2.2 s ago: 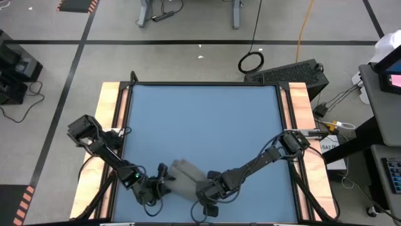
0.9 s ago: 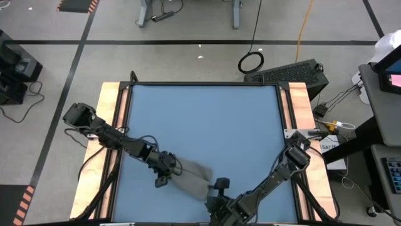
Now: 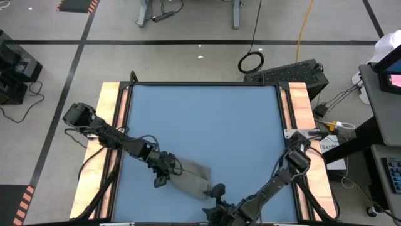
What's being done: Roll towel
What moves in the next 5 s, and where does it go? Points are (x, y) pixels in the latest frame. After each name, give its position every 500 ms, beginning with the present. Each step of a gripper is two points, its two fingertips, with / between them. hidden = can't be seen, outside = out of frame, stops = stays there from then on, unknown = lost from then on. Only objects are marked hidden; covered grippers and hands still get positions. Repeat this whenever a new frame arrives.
gray towel: (189, 178) (189, 177) (187, 177) (185, 174) (184, 172) (184, 171) (184, 170) (186, 172) (186, 176) stops
robot's left gripper: (170, 177)/(170, 179) (171, 177)/(170, 179) (167, 182)/(167, 184) (167, 175)/(166, 180) (167, 172)/(164, 181) (170, 175)/(167, 186) (175, 171)/(174, 182) (179, 177)/(179, 180) stops
robot's right gripper: (203, 208)/(204, 192) (199, 191)/(203, 176) (201, 193)/(202, 189) (200, 186)/(201, 185) (199, 187)/(199, 186) (196, 185)/(196, 184) (198, 183)/(198, 183) (198, 184)/(198, 184) (205, 199)/(205, 192) (199, 195)/(201, 187) (189, 179)/(189, 178)

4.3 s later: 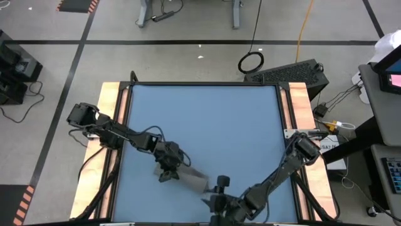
robot's left gripper: (178, 178)/(178, 179) (178, 176)/(178, 177) (179, 172)/(179, 175) (184, 160)/(183, 168) (176, 177)/(172, 184) (175, 152)/(175, 153) (177, 150)/(177, 150) (173, 157)/(173, 157) (173, 156)/(173, 156) (173, 156)/(173, 156) (172, 164)/(172, 164)
robot's right gripper: (202, 198)/(204, 190) (191, 182)/(192, 179) (194, 174)/(194, 173) (198, 174)/(198, 174) stops

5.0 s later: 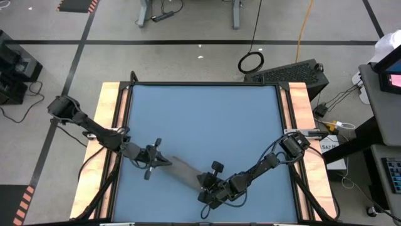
robot's left gripper: (172, 164)/(172, 164) (173, 161)/(173, 162) (173, 162)/(173, 162) (173, 164)/(173, 164) (175, 165)/(174, 165) (176, 163)/(176, 163) (177, 165)/(177, 166) (178, 168)/(178, 168) (171, 165)/(171, 165) (171, 162)/(171, 162) (175, 155)/(175, 156)
robot's right gripper: (198, 175)/(198, 175) (198, 176)/(198, 176) (197, 172)/(197, 172) (185, 176)/(185, 176) (187, 176)/(187, 176) (187, 178)/(187, 178) (184, 174)/(184, 174) (185, 175)/(185, 175) (187, 181)/(187, 181) (188, 186)/(188, 186) (194, 179)/(194, 179)

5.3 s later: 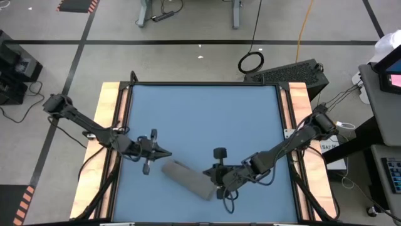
robot's left gripper: (172, 155)/(172, 155) (171, 148)/(171, 148) (177, 145)/(177, 145) (182, 146)/(182, 146) (172, 142)/(172, 142) (168, 137)/(168, 137) (163, 137)/(163, 137) (157, 140)/(157, 140) (154, 141)/(154, 141) (156, 134)/(156, 134) (157, 132)/(157, 132)
robot's right gripper: (202, 172)/(202, 172) (217, 158)/(217, 158) (227, 149)/(227, 149) (234, 145)/(234, 145) (234, 142)/(234, 142) (235, 144)/(235, 144) (239, 143)/(239, 143) (243, 142)/(243, 142) (249, 144)/(249, 144) (253, 144)/(253, 144) (253, 143)/(253, 143)

